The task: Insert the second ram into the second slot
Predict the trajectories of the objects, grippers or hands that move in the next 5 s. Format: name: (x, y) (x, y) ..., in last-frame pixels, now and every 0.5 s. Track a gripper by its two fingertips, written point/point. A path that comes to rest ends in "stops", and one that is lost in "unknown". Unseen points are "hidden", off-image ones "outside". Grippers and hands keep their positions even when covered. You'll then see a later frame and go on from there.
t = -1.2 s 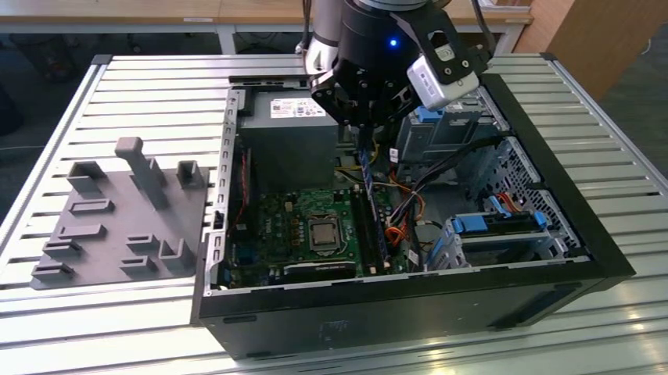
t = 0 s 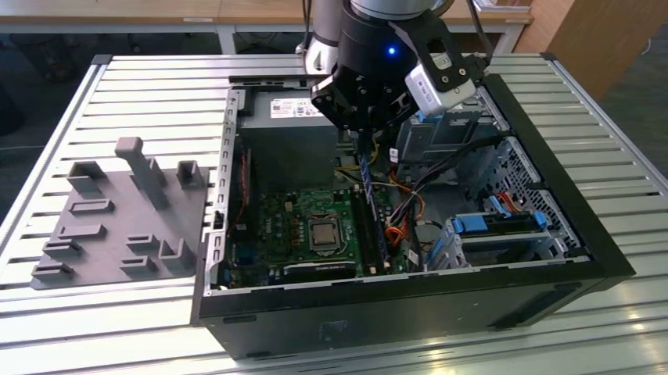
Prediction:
blue RAM stick: (365, 172) (365, 173) (365, 174) (364, 175) (364, 178) (364, 180) (364, 183) stops
gripper: (364, 149)/(363, 149) (364, 149)/(363, 149) (364, 151)/(363, 151) (364, 151)/(363, 152) (364, 152)/(362, 152) (363, 159)/(361, 159) stops

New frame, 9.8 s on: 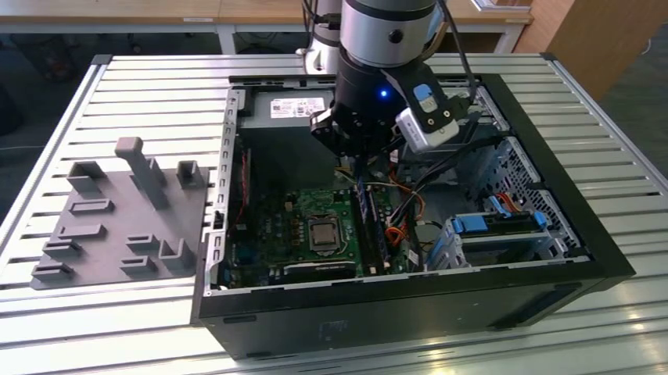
blue RAM stick: (362, 194) (362, 195) (364, 197) (364, 198) (363, 200) (363, 204) (363, 205) (363, 207) stops
gripper: (361, 171)/(359, 171) (360, 174)/(359, 174) (362, 174)/(361, 174) (363, 176)/(361, 176) (362, 181)/(361, 181) (362, 185)/(361, 185) (362, 187)/(361, 187) (361, 188)/(360, 188) (361, 189)/(360, 189) stops

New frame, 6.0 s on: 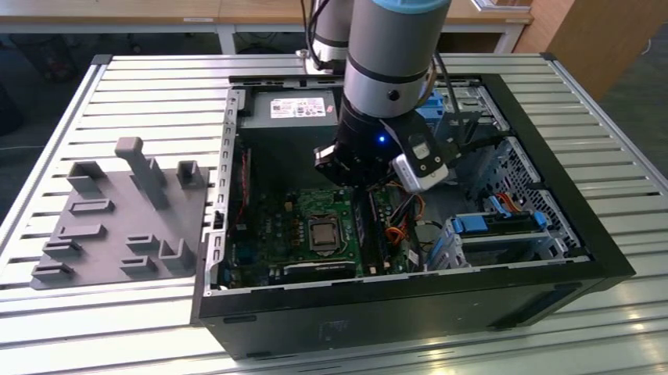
gripper: (359, 199)/(358, 199) (361, 201)/(359, 201) (361, 201)/(360, 201) (362, 204)/(361, 204) (362, 205)/(361, 205) (362, 206)/(361, 206) (362, 206)/(361, 206) (363, 207)/(361, 207) stops

